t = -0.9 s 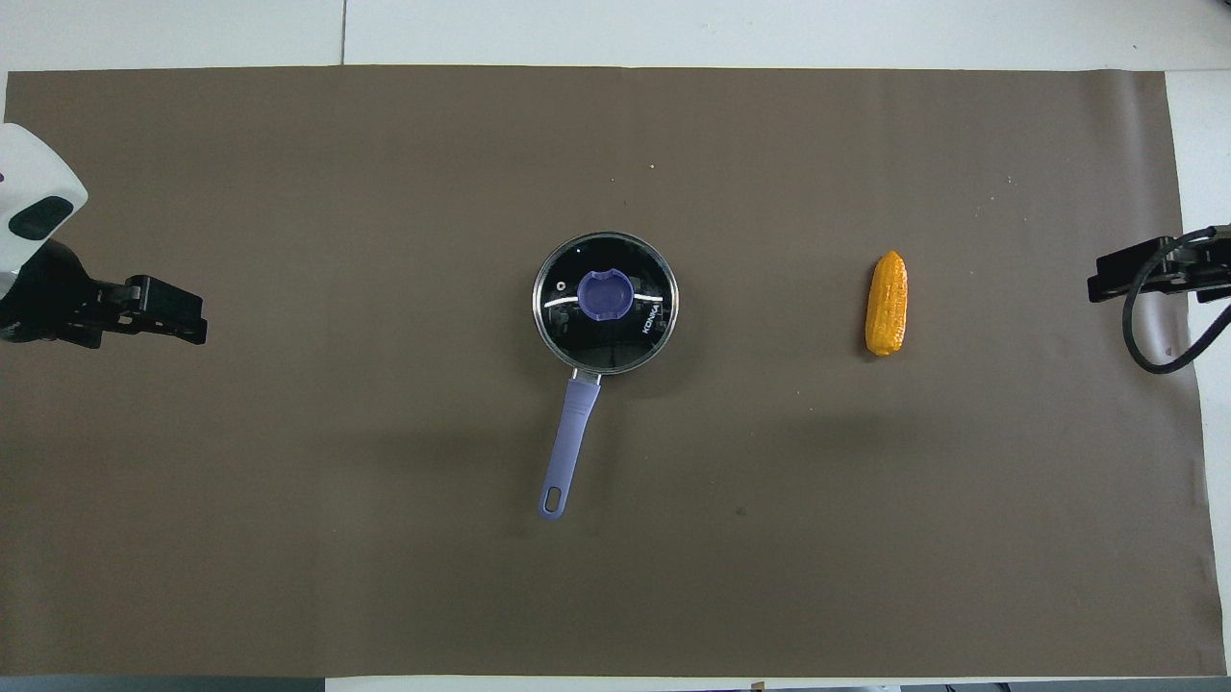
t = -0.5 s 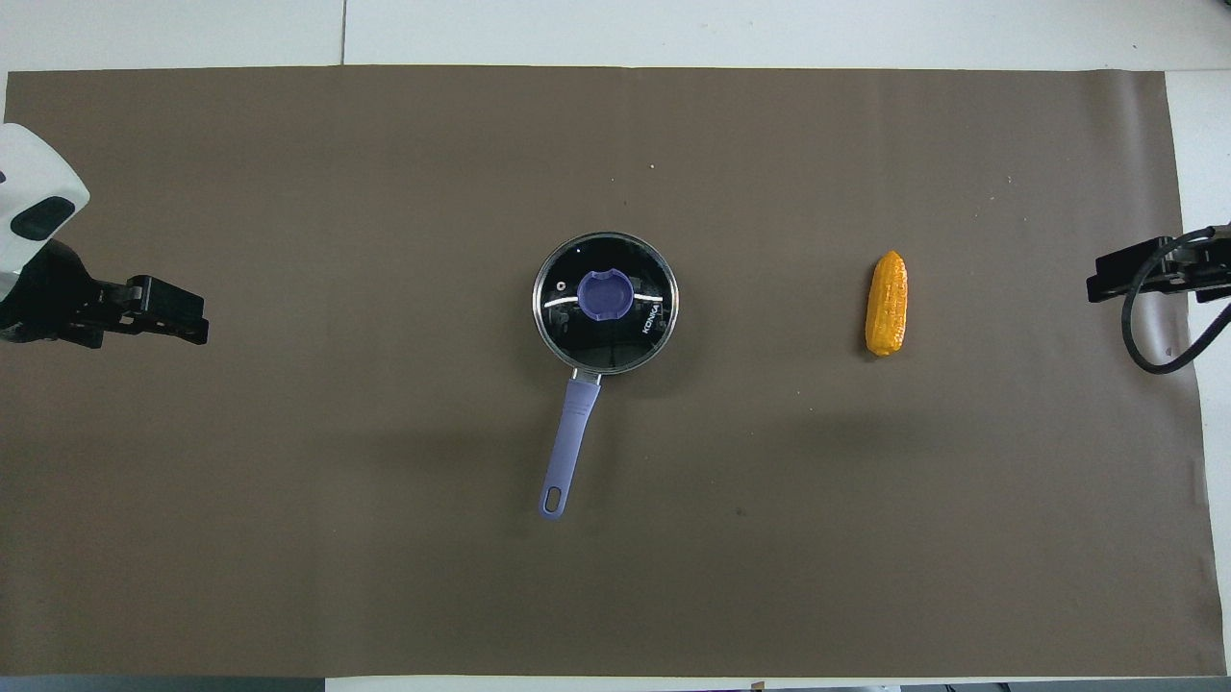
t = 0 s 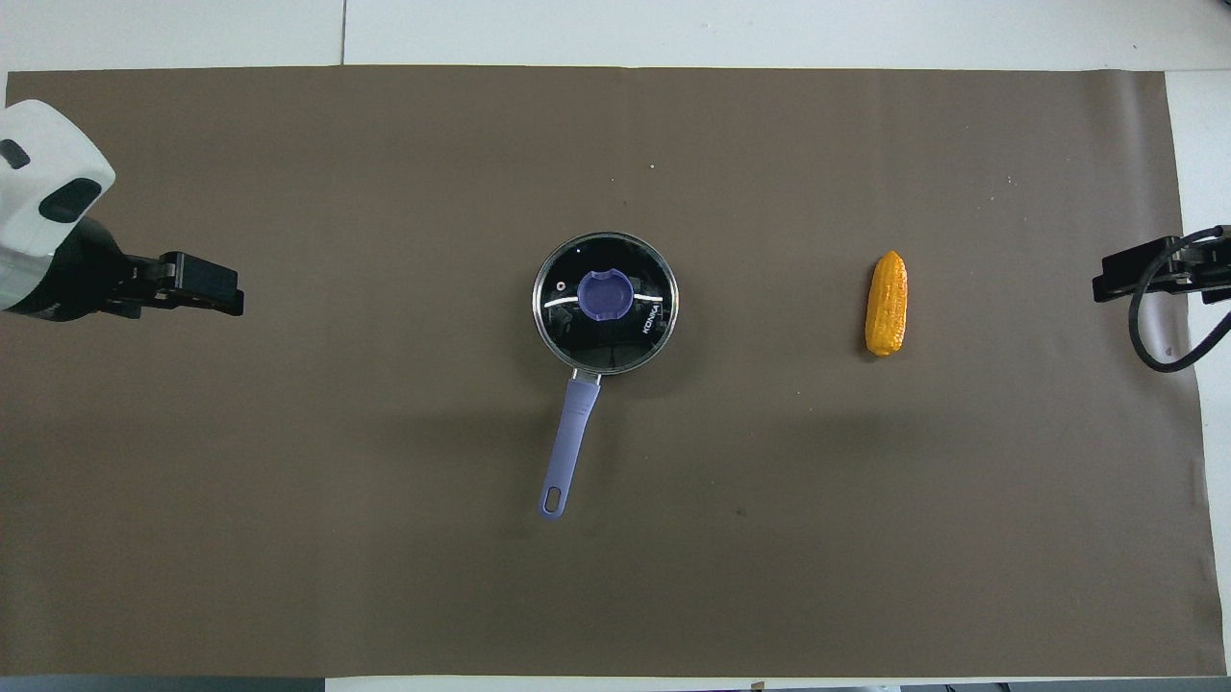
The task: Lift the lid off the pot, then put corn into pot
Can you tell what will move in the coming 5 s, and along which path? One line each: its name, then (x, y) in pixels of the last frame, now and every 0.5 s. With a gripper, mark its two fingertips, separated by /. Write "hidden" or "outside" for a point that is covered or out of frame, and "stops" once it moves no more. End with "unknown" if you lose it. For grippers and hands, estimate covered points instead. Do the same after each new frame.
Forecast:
glass lid with purple knob: (606, 302) (606, 302) (606, 302) (606, 302) (606, 302) (606, 302) (606, 302) (543, 280) (404, 262) (201, 272) (221, 312)
yellow corn cob: (887, 304) (887, 304) (887, 304) (887, 304) (883, 307) (901, 298) (890, 298) (877, 288) (795, 289) (629, 309) hidden
robot's left gripper: (231, 303)/(134, 307) (535, 271)/(448, 280) (628, 276)/(548, 279) (632, 274)/(555, 276) (643, 293)/(567, 292) (642, 297)/(571, 296) (630, 296)/(578, 295) (622, 290)/(568, 292) (403, 233)/(338, 241) (197, 260)/(142, 266) (234, 302)/(185, 308)
robot's right gripper: (1207, 291)/(1103, 290) (1094, 290)/(1003, 292) (939, 307)/(869, 307) (924, 318)/(862, 318) (903, 323)/(874, 324) (922, 312)/(891, 312) (912, 311)/(881, 313) (916, 310)/(886, 311) (826, 279)/(793, 280) (635, 322)/(602, 320) (627, 307)/(596, 305)

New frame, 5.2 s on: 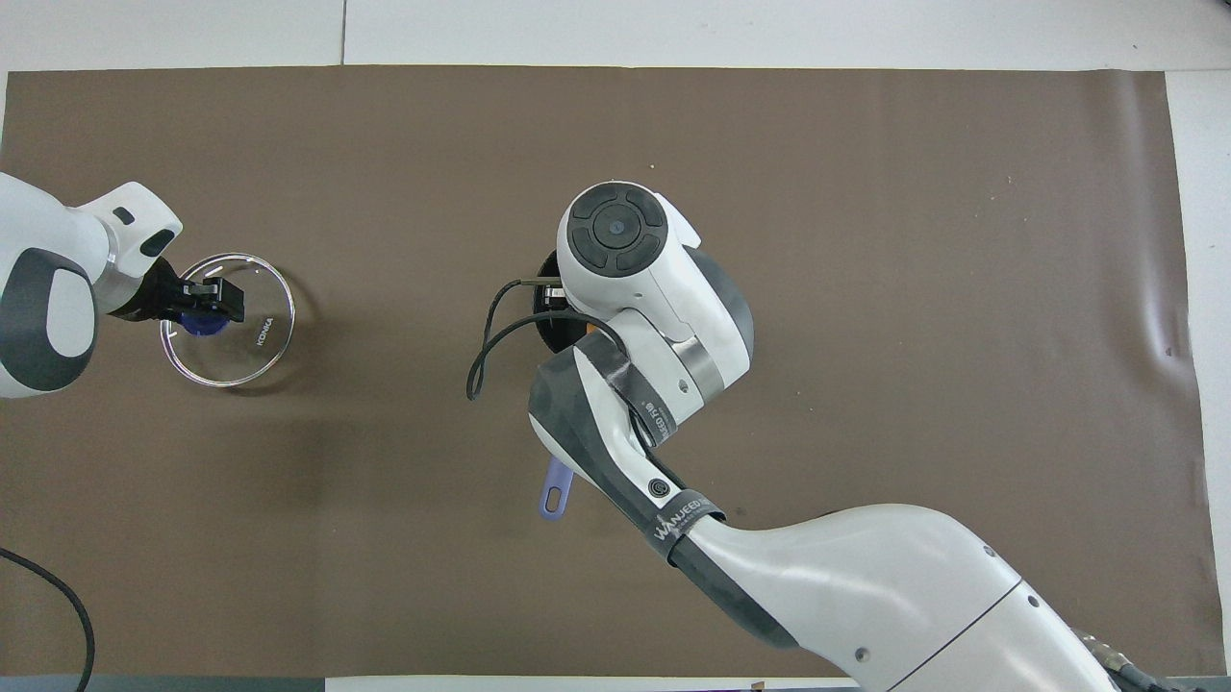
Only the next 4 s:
robot's left gripper: (235, 312)/(186, 316) (242, 316)/(194, 319) (248, 310)/(178, 313) (155, 274)/(61, 278) (151, 333)/(55, 337) (174, 316)/(74, 316) (172, 318)/(71, 318) stops
robot's right gripper: (625, 313)/(595, 311) (641, 320)/(591, 317) (764, 253)/(680, 255) (1118, 235)/(1009, 246) (1158, 300)/(1049, 308) (1181, 316)/(1075, 320) (1183, 315)/(1076, 319) (1188, 315)/(1082, 318) (1196, 306)/(1089, 309)

